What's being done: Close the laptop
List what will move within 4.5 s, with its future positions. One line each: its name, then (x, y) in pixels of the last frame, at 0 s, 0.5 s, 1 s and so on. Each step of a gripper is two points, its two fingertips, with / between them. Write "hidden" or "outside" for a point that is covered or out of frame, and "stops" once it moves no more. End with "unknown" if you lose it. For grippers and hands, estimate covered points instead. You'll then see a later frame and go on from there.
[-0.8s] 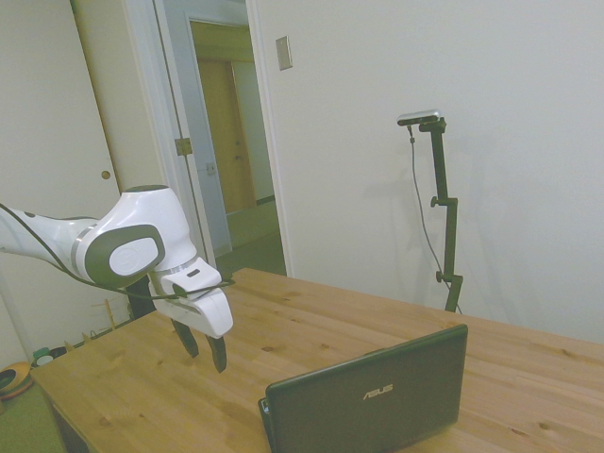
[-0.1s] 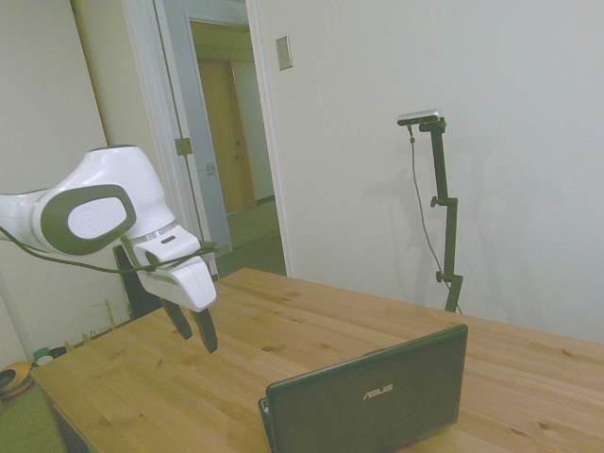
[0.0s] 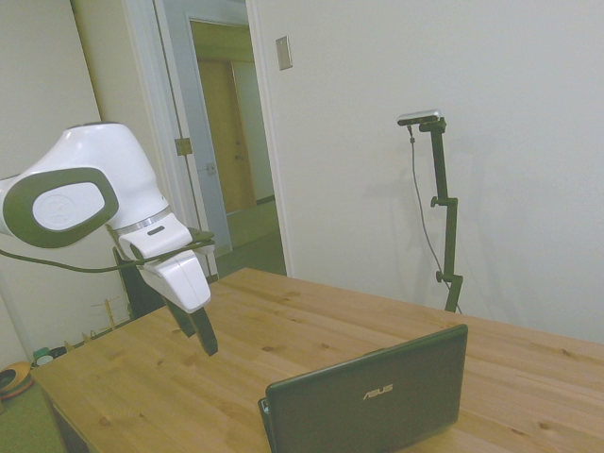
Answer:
black ASUS laptop: (365, 398) (365, 398) (365, 398) (365, 398) (365, 398) (365, 398) (365, 398) (361, 403) (356, 407) (352, 411)
gripper: (210, 350)/(189, 335) (278, 343)/(255, 317) (343, 356)/(315, 318) (405, 435)/(368, 372) (433, 451)/(392, 391) (428, 422)/(394, 379) (404, 394)/(386, 374) (375, 356)/(374, 355) (377, 361)/(377, 361) (385, 386)/(385, 386)

